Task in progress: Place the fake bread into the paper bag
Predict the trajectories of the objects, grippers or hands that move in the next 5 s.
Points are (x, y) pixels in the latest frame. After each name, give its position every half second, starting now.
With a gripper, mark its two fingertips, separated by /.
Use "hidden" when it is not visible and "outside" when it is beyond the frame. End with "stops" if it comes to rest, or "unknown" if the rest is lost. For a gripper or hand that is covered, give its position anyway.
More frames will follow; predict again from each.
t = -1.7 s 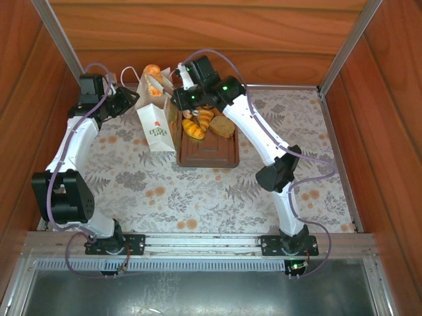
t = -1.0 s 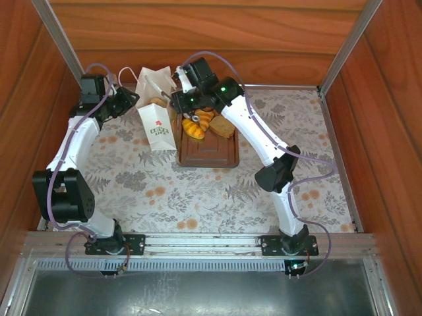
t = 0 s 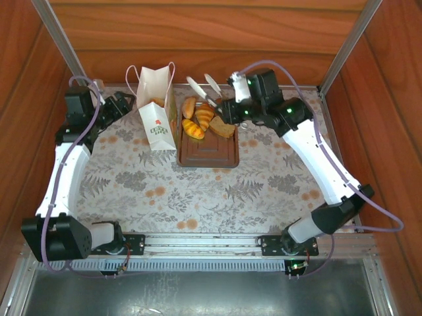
yellow striped bread roll: (193, 129) (193, 129) (193, 129) (193, 129) (193, 129) (196, 125) (202, 114) (199, 102) (184, 90) (169, 79) (151, 74)
white-tipped metal tongs: (217, 101) (215, 112) (212, 124) (210, 136) (211, 136) (216, 137) (226, 133) (224, 126) (212, 117) (200, 107) (177, 100)
robot's left gripper: (119, 106)/(134, 97) (107, 132)/(123, 117) (105, 134)/(120, 118) (106, 131)/(120, 115) (106, 131)/(121, 115) (102, 127)/(118, 111) (100, 109)/(116, 96) (111, 95)/(128, 86) (118, 94)/(135, 87) (124, 96)/(138, 90) (127, 97)/(138, 92)
robot's right gripper: (215, 110)/(227, 107) (228, 147)/(238, 140) (221, 148)/(228, 138) (215, 145)/(221, 135) (215, 146)/(221, 138) (218, 142)/(222, 136) (228, 140)/(233, 135) (231, 135)/(238, 131) (225, 125)/(233, 120) (200, 114)/(208, 109) (176, 107)/(184, 102)

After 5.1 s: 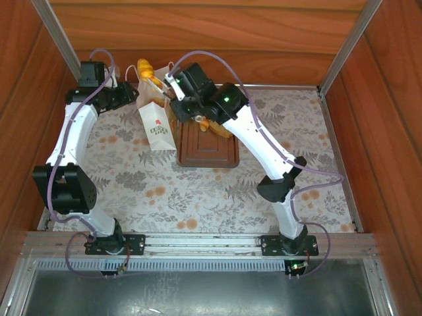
white-tipped metal tongs: (173, 99) (175, 102) (171, 105) (173, 104) (198, 111) (245, 129) (251, 140) (240, 134) (235, 130) (232, 128) (231, 128)
robot's left gripper: (128, 97)/(139, 93) (130, 98)/(140, 94) (130, 98)/(140, 95) (130, 98)/(140, 94) (125, 98)/(137, 94) (118, 120)/(134, 112) (116, 138)/(132, 125) stops
robot's right gripper: (175, 105)/(182, 101) (174, 109)/(182, 103) (174, 112)/(185, 104) (175, 113)/(185, 105) (199, 117)/(211, 110) (241, 136)/(254, 132) (249, 147)/(261, 144) (241, 142)/(252, 136) (237, 137)/(248, 130) stops

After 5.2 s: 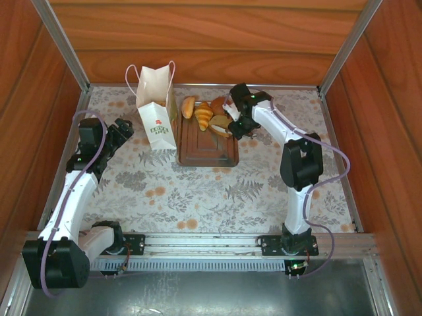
bread slice: (222, 126) (222, 126) (222, 126) (221, 126) (221, 126) (220, 124) (220, 123) (217, 115) (205, 85) (188, 59) (161, 63)
white-tipped metal tongs: (231, 129) (238, 131) (237, 132) (236, 134) (236, 136) (234, 134) (234, 133) (244, 135) (238, 118) (225, 103) (197, 102)
robot's left gripper: (116, 137)/(131, 123) (116, 137)/(131, 123) (116, 137)/(131, 123) (116, 137)/(131, 122) (116, 137)/(131, 122) (115, 137)/(131, 122) (113, 134)/(128, 119) (109, 121)/(125, 107) (114, 105)/(130, 92) (124, 99)/(136, 89) (130, 97)/(138, 90)
robot's right gripper: (236, 136)/(247, 128) (241, 136)/(253, 130) (241, 140)/(252, 133) (236, 144)/(246, 136) (244, 144)/(250, 136) (247, 140)/(250, 135) (248, 136)/(250, 131) (249, 141)/(252, 137) (247, 134)/(252, 131) (227, 113)/(232, 109) (193, 110)/(198, 107)

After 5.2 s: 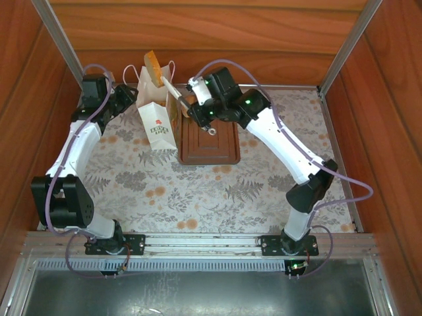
bread slice: (154, 68) (158, 81) hidden hidden hidden hidden hidden hidden hidden hidden hidden
white-tipped metal tongs: (188, 105) (188, 112) (187, 110) (187, 109) (209, 111) (235, 130) (223, 135) (215, 128) (212, 128) (209, 128) (207, 126)
robot's left gripper: (131, 96)/(137, 90) (134, 95)/(138, 91) (134, 95)/(138, 91) (134, 95)/(138, 91) (129, 96)/(138, 88) (117, 109)/(130, 98) (112, 126)/(126, 112) (111, 126)/(124, 112) stops
robot's right gripper: (188, 114)/(193, 111) (189, 121)/(193, 119) (186, 119)/(192, 116) (186, 117)/(193, 114) (201, 114)/(209, 110) (233, 137)/(241, 136) (220, 142)/(228, 140) (213, 135)/(221, 133) (210, 136)/(221, 135) (206, 136)/(218, 134) (205, 134)/(216, 133)

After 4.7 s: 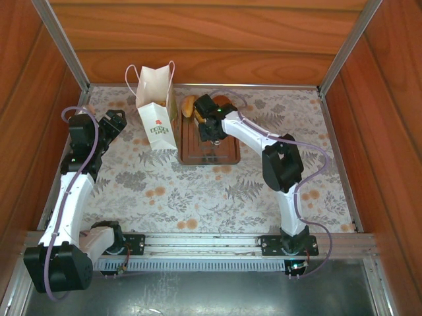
croissant: (203, 114) (202, 113) hidden hidden (211, 109) (202, 67) (152, 49) (148, 72) (152, 82) (160, 107) (160, 107)
white-tipped metal tongs: (208, 127) (207, 129) (208, 135) (213, 137) (224, 132) (222, 109) (181, 93) (174, 105) (177, 111) (177, 111) (175, 107)
robot's left gripper: (109, 126)/(123, 112) (109, 126)/(123, 112) (109, 126)/(123, 112) (108, 126)/(122, 112) (101, 111)/(117, 98) (117, 97)/(129, 86) (127, 99)/(137, 89) (132, 98)/(137, 92) (132, 97)/(136, 91) (132, 97)/(136, 91) (129, 100)/(136, 92)
robot's right gripper: (206, 136)/(217, 134) (205, 138)/(216, 136) (205, 140)/(216, 138) (213, 144)/(219, 142) (222, 138)/(228, 137) (223, 117)/(229, 116) (182, 102)/(188, 100) (173, 115)/(179, 113) (175, 119)/(183, 116) (174, 119)/(184, 115) (173, 114)/(183, 110)

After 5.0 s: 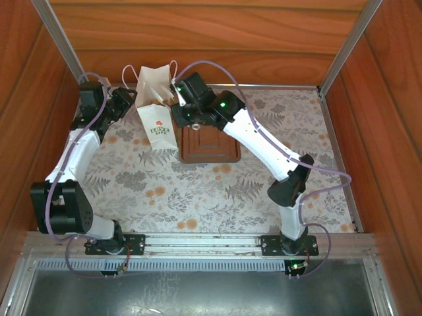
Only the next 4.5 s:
round brown bun: hidden hidden (221, 104) (221, 104) (221, 104) (221, 104) (221, 104) (221, 104) (227, 94) (218, 80)
white-tipped metal tongs: (175, 107) (199, 98) (245, 121) (243, 117) (234, 107) (230, 109) (228, 110) (230, 110) (239, 105) (235, 101)
robot's left gripper: (129, 100)/(136, 92) (122, 104)/(132, 93) (119, 112)/(132, 100) (121, 116)/(133, 103) (122, 118)/(135, 105) (122, 118)/(135, 105) (122, 118)/(135, 105) (122, 117)/(134, 104) (119, 101)/(132, 89) (134, 98)/(143, 92)
robot's right gripper: (173, 114)/(183, 110) (191, 105)/(202, 102) (240, 128)/(249, 128) (240, 126)/(249, 125) (232, 115)/(244, 112) (228, 117)/(241, 114) (227, 119)/(240, 115) (229, 118)/(239, 115) (238, 115)/(248, 112) (237, 110)/(248, 108)

